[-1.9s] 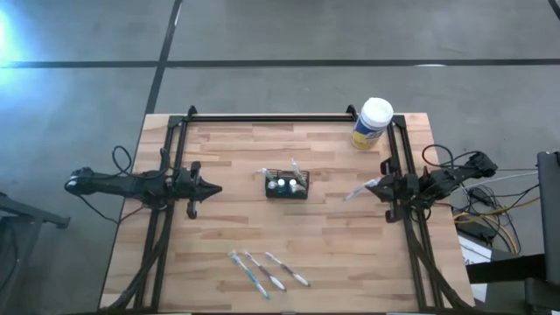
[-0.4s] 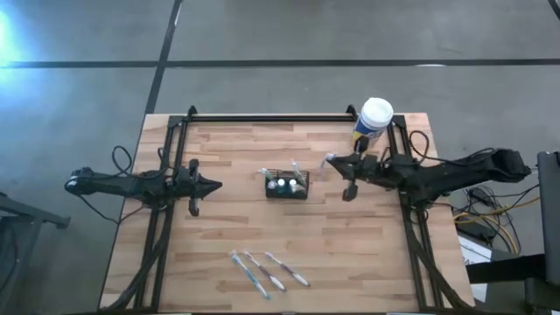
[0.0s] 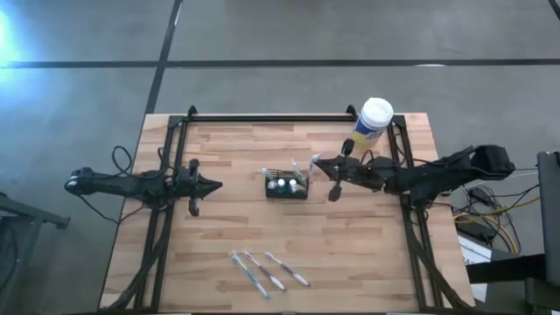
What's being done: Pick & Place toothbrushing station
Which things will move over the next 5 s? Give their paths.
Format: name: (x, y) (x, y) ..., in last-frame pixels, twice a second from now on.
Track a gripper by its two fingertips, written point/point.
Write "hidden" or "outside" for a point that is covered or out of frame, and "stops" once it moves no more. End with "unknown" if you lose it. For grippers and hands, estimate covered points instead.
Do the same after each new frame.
white and pale blue toothbrush: (312, 166) (302, 167) (298, 172) stops
robot's left gripper: (222, 185)/(222, 186) (222, 185)/(222, 186) (222, 186)/(222, 186) (222, 186)/(222, 186) (222, 187)/(222, 187) (222, 188)/(222, 188) (222, 188)/(222, 188) (222, 196)/(222, 196) stops
robot's right gripper: (313, 161)/(313, 161) (302, 163)/(302, 163) (298, 167)/(298, 167) (298, 169)/(298, 169) (302, 171)/(304, 166) (317, 176)/(319, 166) (344, 184)/(344, 182) (351, 185)/(351, 185) (342, 191)/(342, 191) (316, 213)/(316, 213) (300, 238)/(300, 238)

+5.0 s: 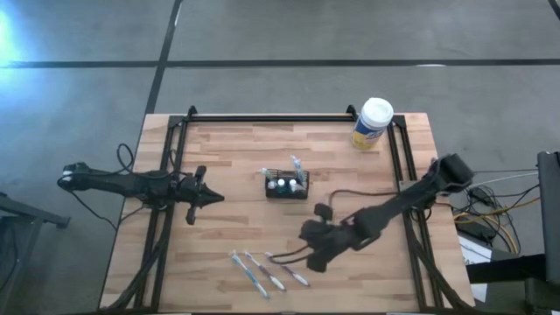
purple and white toothbrush: (288, 270) (288, 270) (288, 270) (288, 270) (288, 269) (293, 255) (300, 235) (307, 214) (336, 201) (357, 191) (357, 192)
robot's right gripper: (300, 238)/(300, 238) (286, 252)/(287, 246) (278, 264)/(282, 254) (278, 267)/(282, 258) (282, 265)/(284, 258) (281, 253)/(281, 252) (276, 246)/(277, 246) (306, 216)/(306, 216) (335, 201)/(335, 200) (357, 190)/(357, 190) (357, 192)/(357, 192)

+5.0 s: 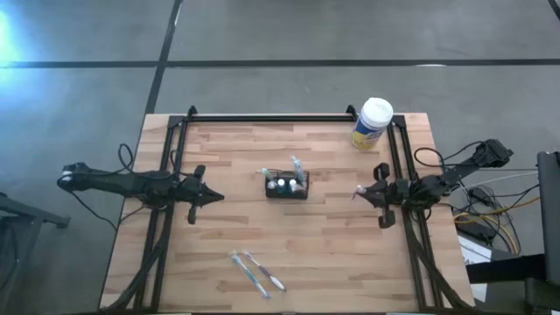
purple and white toothbrush: (357, 192) (355, 193) (353, 194) (312, 204) (284, 200) (276, 203) (276, 203) (279, 203) (260, 197) (236, 193) (223, 191)
robot's left gripper: (224, 198)/(224, 198) (225, 195)/(225, 196) (227, 185)/(226, 190) (242, 176)/(242, 192) (259, 177)/(258, 193) (272, 185)/(270, 201) (278, 187)/(276, 202) (277, 195)/(277, 196) (267, 191)/(267, 192) (232, 189)/(232, 190) (216, 181)/(216, 182)
robot's right gripper: (357, 192)/(357, 192) (356, 192)/(356, 192) (353, 192)/(353, 192) (313, 200)/(313, 200) (286, 197)/(286, 197) (277, 199)/(277, 199) (276, 199)/(276, 199) (277, 199)/(277, 198) (278, 203)/(279, 194) (300, 204)/(300, 196) (340, 183)/(340, 183)

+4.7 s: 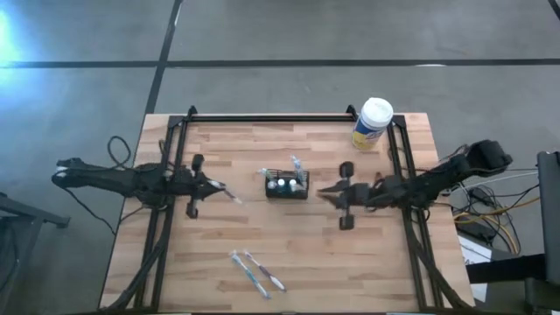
purple and white toothbrush: (226, 192) (222, 190) (229, 188) (252, 185) (262, 183) (270, 182) (277, 181) stops
robot's left gripper: (223, 185)/(223, 186) (216, 181)/(216, 182) (225, 183)/(225, 184) (253, 178)/(253, 179) (265, 171)/(266, 172) (272, 177)/(272, 178) (276, 181)/(277, 182) (273, 182)/(274, 188) (265, 173)/(267, 189) (233, 182)/(232, 193) (219, 187)/(219, 187)
robot's right gripper: (316, 194)/(316, 191) (345, 182)/(345, 182) (345, 181)/(345, 181) (343, 182)/(343, 182) stops

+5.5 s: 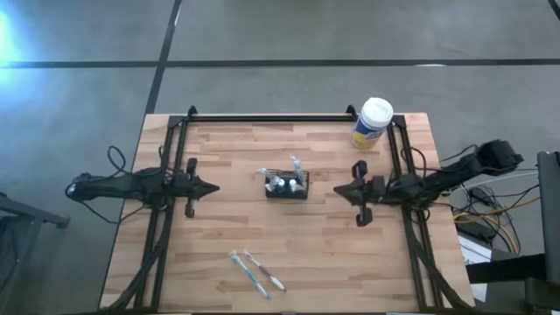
purple and white toothbrush: (265, 271) (265, 271) (265, 271) (265, 271) (265, 271) (265, 270) (260, 265) (251, 256) (291, 229) (332, 202) (344, 188)
robot's right gripper: (335, 189)/(335, 189) (292, 215)/(292, 215) (263, 248)/(263, 248) (253, 266)/(255, 258) (253, 268)/(258, 257) (258, 267)/(262, 257) (261, 261)/(261, 260) (249, 247)/(249, 247) (291, 228)/(291, 228) (332, 202)/(332, 202) (347, 187)/(347, 187)

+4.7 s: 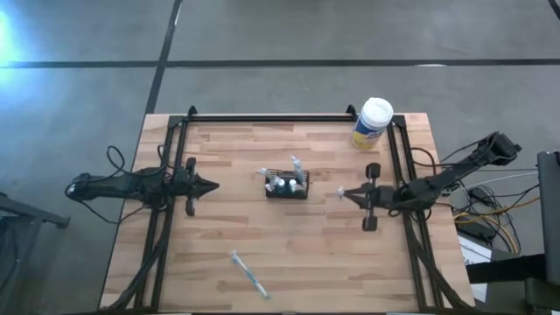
purple and white toothbrush: (339, 195) (347, 183) (341, 184) (322, 180) (304, 175) (300, 174) (298, 178) (297, 181) stops
robot's right gripper: (340, 193)/(340, 193) (348, 182)/(348, 182) (345, 182)/(345, 182) (319, 173)/(319, 172) (307, 172)/(307, 172) (304, 169)/(304, 169) (295, 171)/(295, 171) (297, 179)/(298, 179) (301, 183)/(301, 183) (300, 186)/(300, 183) (304, 186)/(306, 176)

